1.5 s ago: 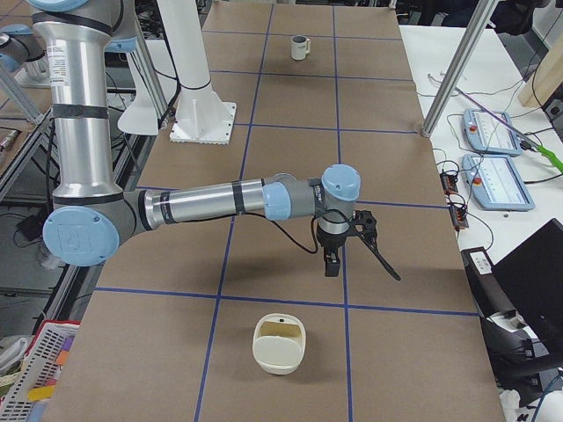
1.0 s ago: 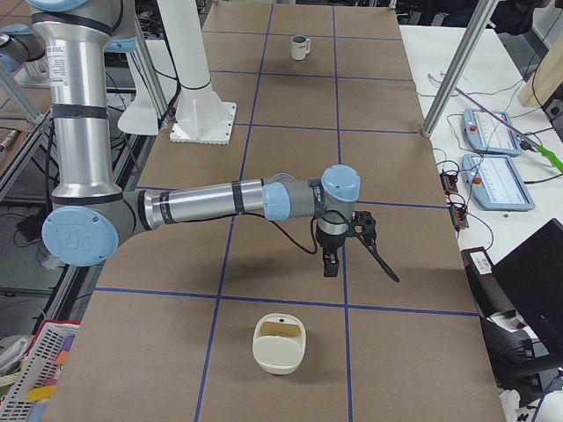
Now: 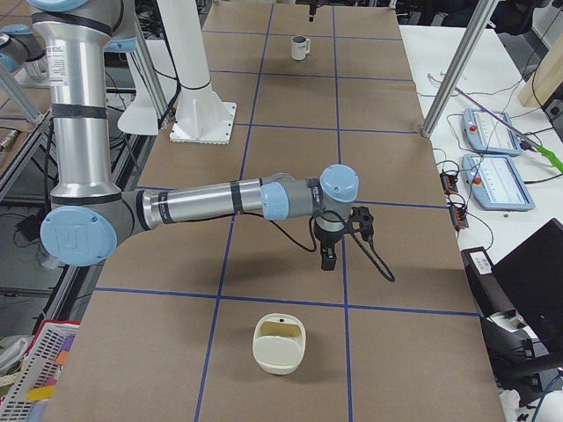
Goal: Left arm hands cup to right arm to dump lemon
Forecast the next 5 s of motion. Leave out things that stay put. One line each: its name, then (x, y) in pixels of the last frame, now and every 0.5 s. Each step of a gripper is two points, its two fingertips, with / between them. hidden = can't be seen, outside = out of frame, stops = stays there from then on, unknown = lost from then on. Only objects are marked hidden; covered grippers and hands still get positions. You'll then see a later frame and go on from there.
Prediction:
white mug: (300, 47) (300, 47) (300, 47) (300, 47) (300, 47) (301, 47) (303, 47) (309, 61) (314, 75) (320, 88) (325, 92)
robot's left gripper: (305, 28)/(302, 34) (297, 35)/(295, 42) (293, 41)/(290, 48) (292, 45)/(289, 51) (292, 49)/(290, 53) (292, 51)/(292, 51) (299, 48)/(299, 48) (300, 59)/(300, 59) (304, 78)/(304, 78) (311, 86)/(311, 87) (315, 91)/(316, 91)
robot's right gripper: (321, 239)/(325, 267) (320, 240)/(324, 268) (320, 240)/(324, 267) (320, 240)/(324, 267) (320, 240)/(323, 268) (316, 240)/(319, 267) (318, 222)/(323, 248) (323, 195)/(328, 218) (320, 159)/(325, 181) (303, 130)/(310, 150) (291, 100)/(299, 117)

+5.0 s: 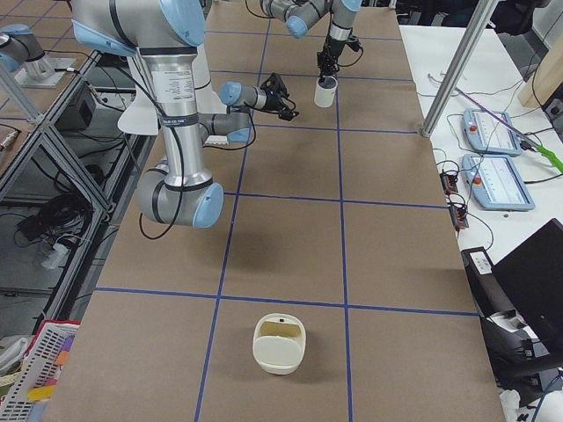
white mug: (325, 92) (323, 93) (321, 93) (318, 94) (314, 95) (311, 96) (308, 97) (304, 98) (302, 99) stops
robot's left gripper: (315, 91)/(316, 91) (315, 90)/(315, 91) (312, 91)/(312, 91) (309, 92)/(310, 93) (305, 93)/(305, 93) (302, 93)/(302, 94) (299, 95)/(299, 95) (295, 96)/(296, 96) (291, 97)/(291, 98) stops

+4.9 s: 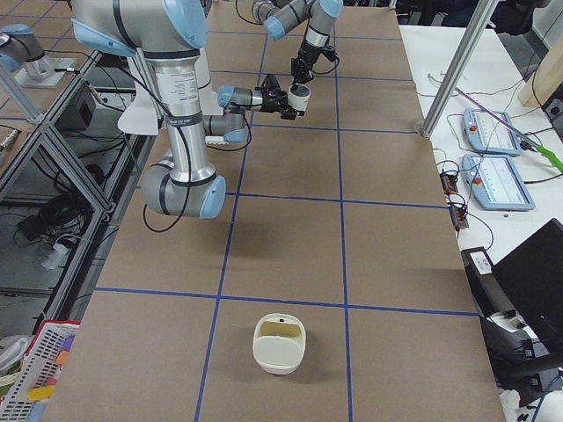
white mug: (298, 100) (304, 110) (311, 119) (313, 147) (309, 195) (304, 233) (296, 262) (289, 291) (285, 300) (281, 304) (278, 307)
robot's left gripper: (289, 98)/(289, 99) (289, 89)/(295, 95) (298, 75)/(310, 84) (302, 74)/(314, 84) (302, 77)/(314, 86) stops
robot's right gripper: (298, 102)/(304, 115) (298, 103)/(304, 115) (306, 112)/(312, 124) (319, 141)/(323, 156) (315, 179)/(318, 201) (308, 239)/(309, 266) (303, 262)/(300, 288) (299, 272)/(292, 293) (296, 288)/(288, 298) (294, 296)/(287, 298) (296, 297)/(288, 294)

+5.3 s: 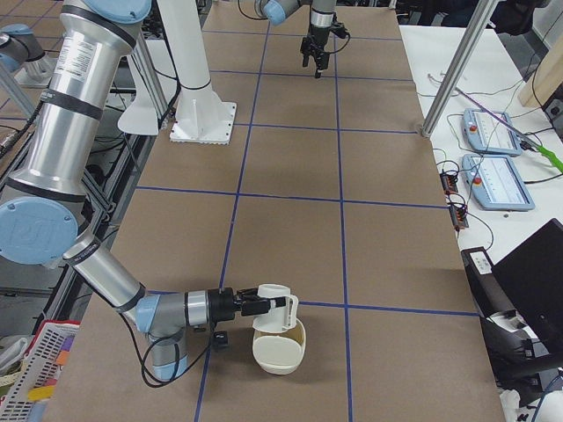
white mug: (275, 309) (276, 308) (279, 304) (285, 293) (291, 282) (301, 264) (325, 227) (349, 190) (349, 151) (339, 112) (330, 99)
robot's right gripper: (285, 301)/(279, 294) (284, 302)/(277, 292) (288, 303)/(281, 292) (286, 310)/(279, 294) (293, 298)/(285, 284) (314, 254)/(303, 252) (347, 209)/(335, 221) (358, 170)/(351, 192) (355, 130)/(352, 151) (342, 107)/(340, 125) (331, 98)/(330, 114)

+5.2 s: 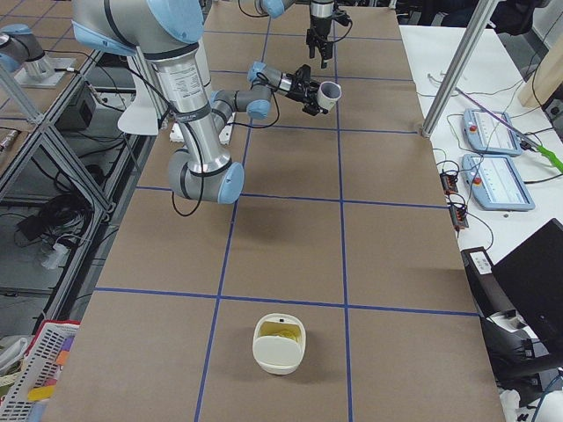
white mug: (327, 97) (321, 95) (320, 95) (319, 94) (319, 94) (319, 94) (319, 94) (318, 92) (317, 92) (319, 90) (323, 80)
robot's left gripper: (307, 69)/(318, 78) (307, 75)/(319, 85) (304, 81)/(315, 90) (304, 83)/(313, 91) (304, 85)/(312, 93) (304, 87)/(311, 93) (305, 88)/(309, 93) (306, 90)/(308, 91) (306, 90)/(307, 91) (307, 89)/(308, 89) (315, 76)/(316, 77)
robot's right gripper: (328, 97)/(328, 113) (324, 98)/(323, 111) (324, 97)/(323, 109) (323, 96)/(323, 108) (323, 96)/(323, 109) (323, 96)/(323, 108) (323, 96)/(322, 108) (320, 95)/(320, 107) (319, 94)/(318, 107) (318, 97)/(317, 111) (317, 107)/(316, 120)

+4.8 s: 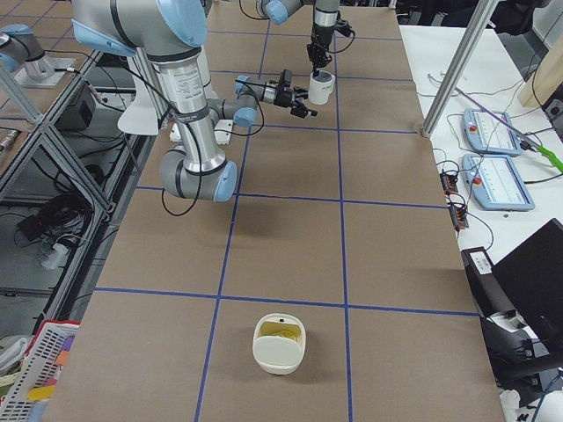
white mug: (321, 88) (325, 71) (321, 60) (316, 50) (313, 43) stops
robot's left gripper: (310, 85)/(311, 85) (315, 69)/(316, 69) (310, 58)/(310, 59) (308, 49)/(308, 50) (305, 43)/(305, 43) (308, 41)/(307, 41) (303, 45)/(303, 46) (303, 47)/(303, 48) (304, 48)/(304, 49) (313, 35)/(310, 40) (319, 17)/(316, 23)
robot's right gripper: (317, 101)/(317, 115) (316, 114)/(317, 127) (322, 121)/(325, 135) (335, 141)/(342, 154) (344, 164)/(354, 178) (336, 200)/(349, 220) (325, 213)/(336, 236) (319, 216)/(328, 240) (316, 216)/(325, 241) (312, 222)/(321, 247) (311, 238)/(322, 265)

